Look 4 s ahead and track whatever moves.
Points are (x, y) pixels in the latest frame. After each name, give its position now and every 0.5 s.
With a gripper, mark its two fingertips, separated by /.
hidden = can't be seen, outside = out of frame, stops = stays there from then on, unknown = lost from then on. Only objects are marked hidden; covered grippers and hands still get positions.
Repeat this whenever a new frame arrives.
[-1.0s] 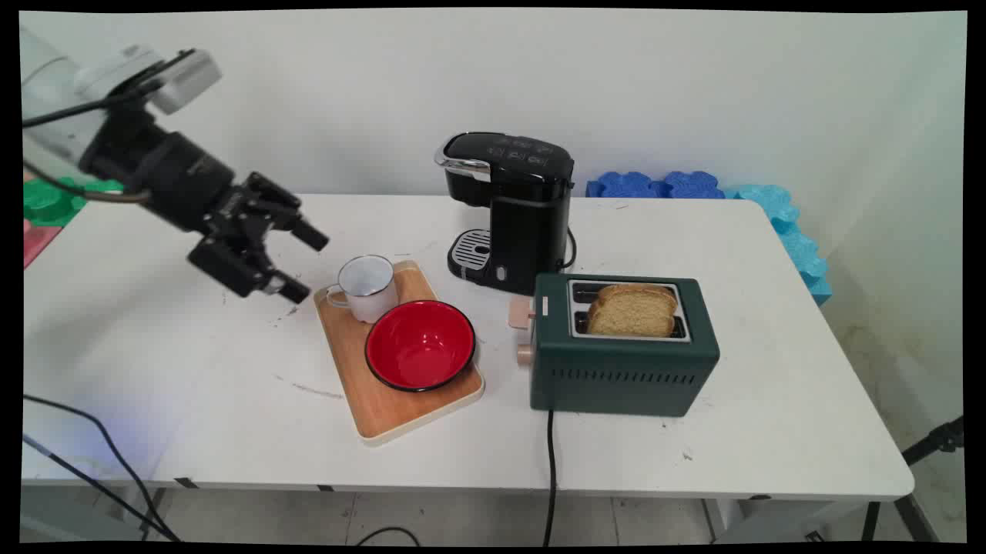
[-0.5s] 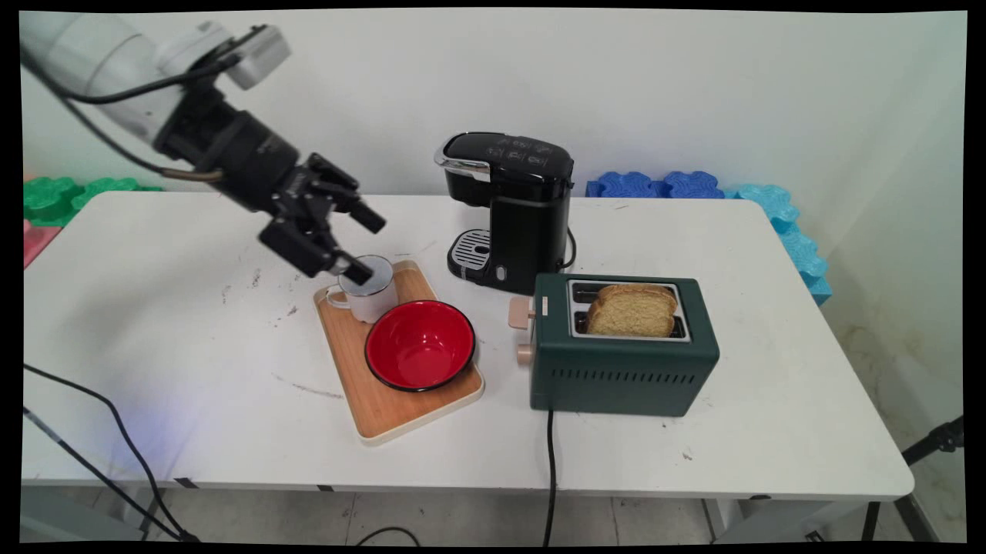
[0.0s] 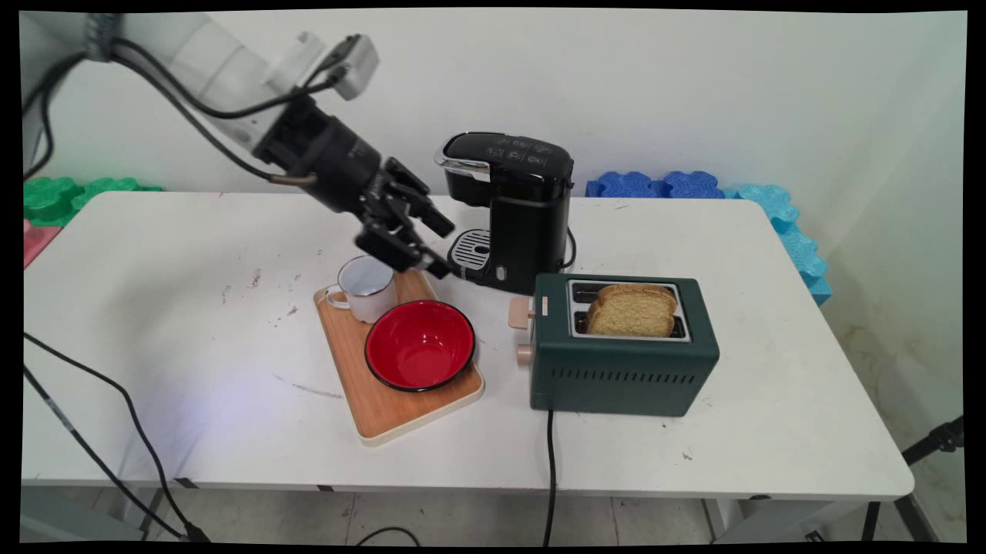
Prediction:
beige toaster lever: (521, 312) (521, 312) (521, 313) (521, 314) (521, 315) (521, 325) (521, 332) stops
black robot gripper: (450, 231)/(444, 272) (490, 263)/(486, 275) (504, 280)/(500, 286) (512, 294)/(507, 300) (519, 308)/(515, 314) (522, 314)/(518, 320) (521, 319)/(516, 325) (518, 324)/(513, 330) (516, 326)/(512, 332)

